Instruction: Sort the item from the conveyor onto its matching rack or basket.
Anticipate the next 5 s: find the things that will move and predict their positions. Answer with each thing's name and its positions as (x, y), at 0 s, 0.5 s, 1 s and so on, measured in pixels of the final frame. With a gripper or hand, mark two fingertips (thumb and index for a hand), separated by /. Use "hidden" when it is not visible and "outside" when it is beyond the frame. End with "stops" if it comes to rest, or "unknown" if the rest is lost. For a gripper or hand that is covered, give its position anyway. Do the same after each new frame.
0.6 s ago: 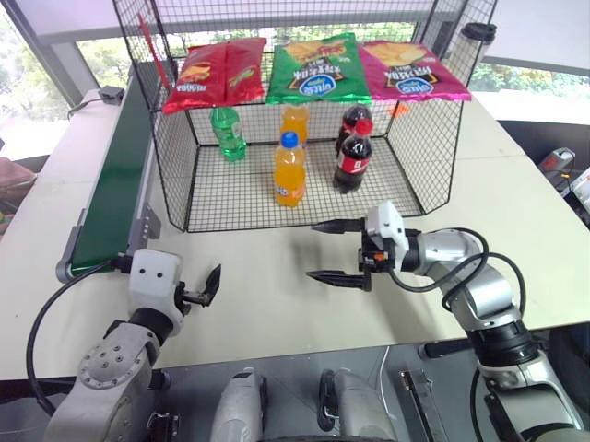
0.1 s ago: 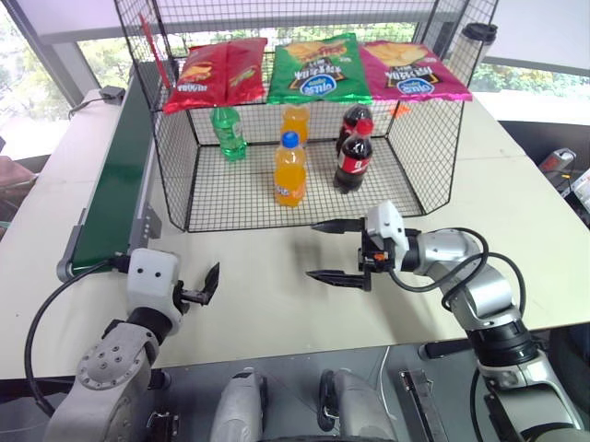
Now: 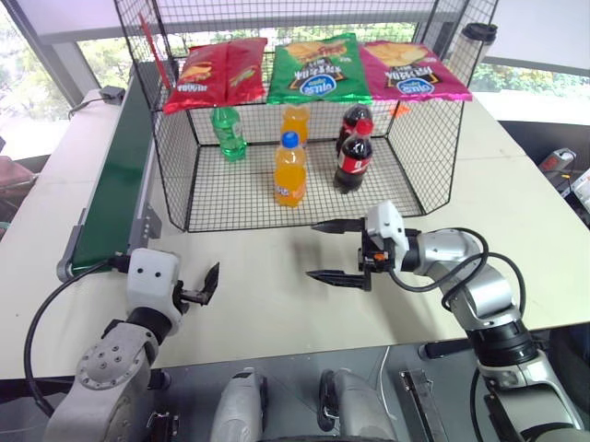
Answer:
green soda bottle with yellow cap: hidden hidden hidden (116, 61) (120, 79) (111, 102) (101, 131) (86, 160) (73, 192) (60, 225) (82, 219)
left gripper: (219, 262)/(165, 254) (219, 264)/(164, 256) (218, 266)/(164, 258) (218, 268)/(163, 260) (217, 267)/(163, 260) (205, 263)/(149, 259) (165, 250)/(107, 249) (133, 239)/(74, 241) (117, 235)/(64, 240) (101, 230)/(53, 239) (124, 231)/(76, 237)
right gripper: (311, 227)/(305, 274) (312, 228)/(307, 274) (314, 230)/(309, 274) (315, 231)/(310, 275) (315, 232)/(311, 275) (315, 232)/(311, 275) (315, 233)/(311, 276) (315, 233)/(311, 276) (316, 234)/(311, 277) (317, 235)/(312, 278) (320, 236)/(315, 280)
human hand: outside outside outside (103, 53)/(128, 60) (97, 58)/(124, 77) outside outside outside outside outside outside

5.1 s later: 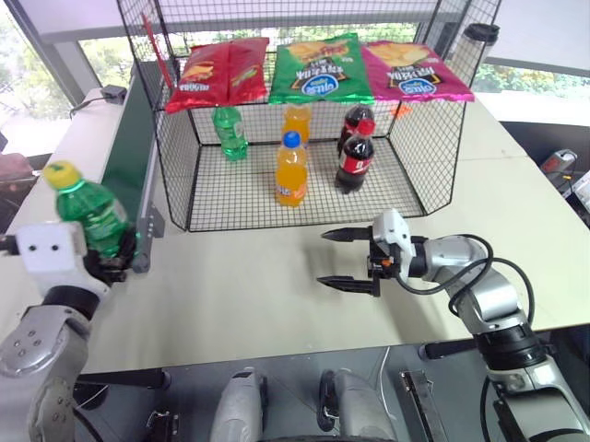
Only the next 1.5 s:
green soda bottle with yellow cap: (91, 213) (150, 192) (208, 171) (232, 167)
left gripper: (133, 227)/(85, 233) (182, 207)/(141, 210) (230, 187)/(197, 188) (254, 180)/(213, 179)
right gripper: (321, 236)/(316, 279) (319, 231)/(314, 274) (318, 226)/(312, 270) (317, 224)/(312, 268)

